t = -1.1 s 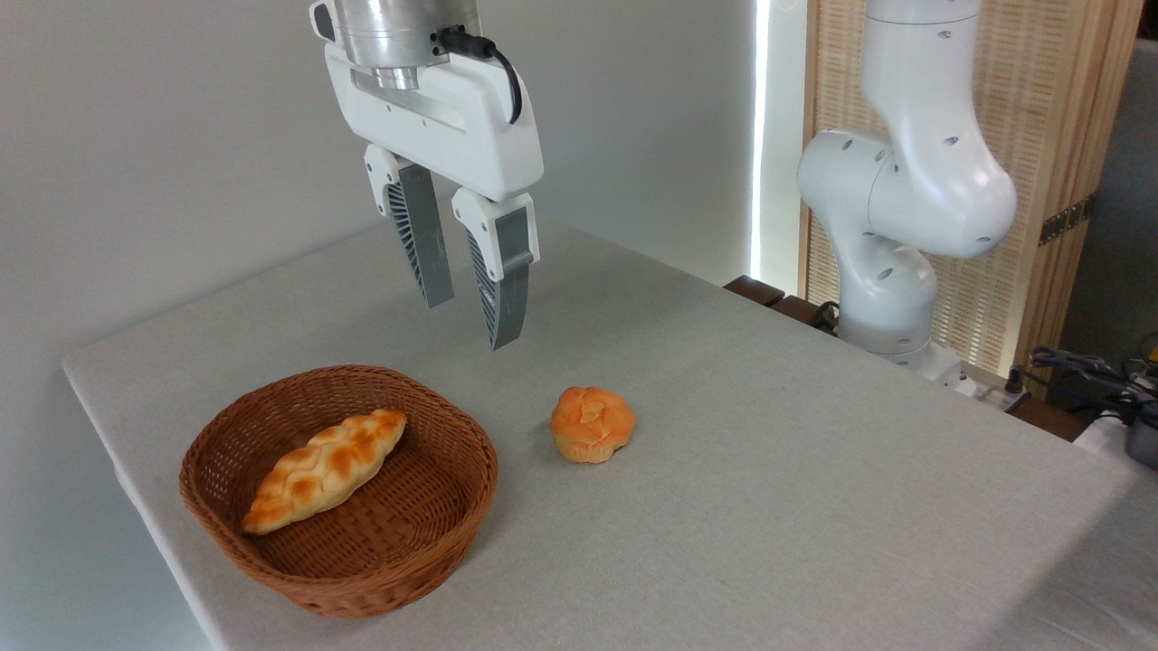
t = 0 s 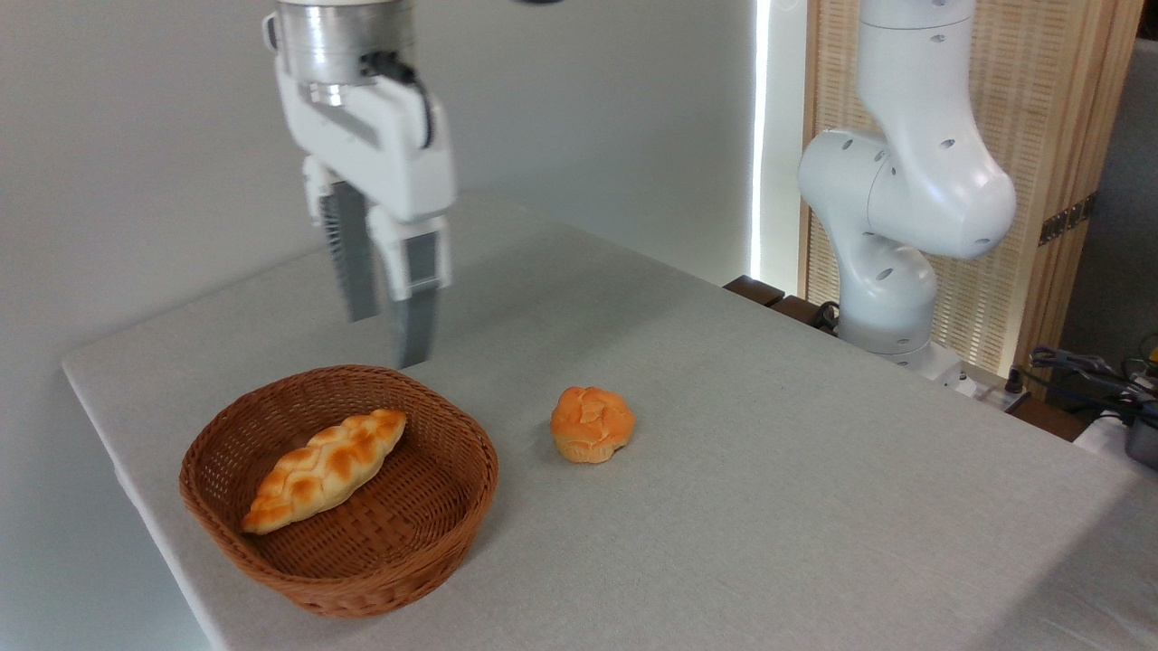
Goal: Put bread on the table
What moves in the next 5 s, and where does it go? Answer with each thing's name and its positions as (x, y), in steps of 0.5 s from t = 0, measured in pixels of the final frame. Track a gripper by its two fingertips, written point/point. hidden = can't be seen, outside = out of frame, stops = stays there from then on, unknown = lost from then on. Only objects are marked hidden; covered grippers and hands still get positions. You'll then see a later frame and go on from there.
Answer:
long braided bread loaf: (324, 470) (324, 470) (324, 470) (324, 471) (324, 475) (325, 477) (305, 451) (341, 370) (456, 337) (514, 351) (521, 361)
robot gripper: (362, 316)/(414, 362) (317, 349)/(364, 397) (312, 380)/(356, 429) (333, 411)/(374, 459) (337, 438)/(371, 481) (342, 446)/(368, 479) (326, 420)/(343, 438) (360, 335)/(379, 352) (465, 306)/(484, 323) (516, 315)/(537, 338) (476, 281)/(508, 317)

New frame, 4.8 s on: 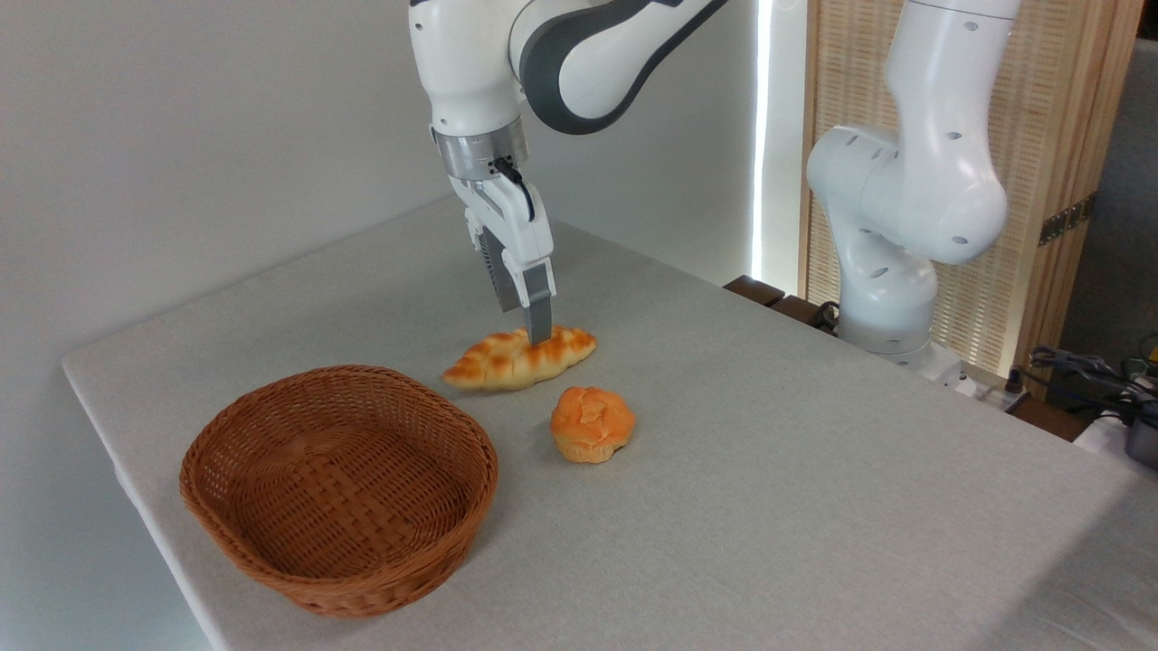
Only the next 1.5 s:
robot gripper: (512, 307)/(541, 342) (422, 242)/(460, 280) (396, 267)/(443, 307) (380, 282)/(432, 324)

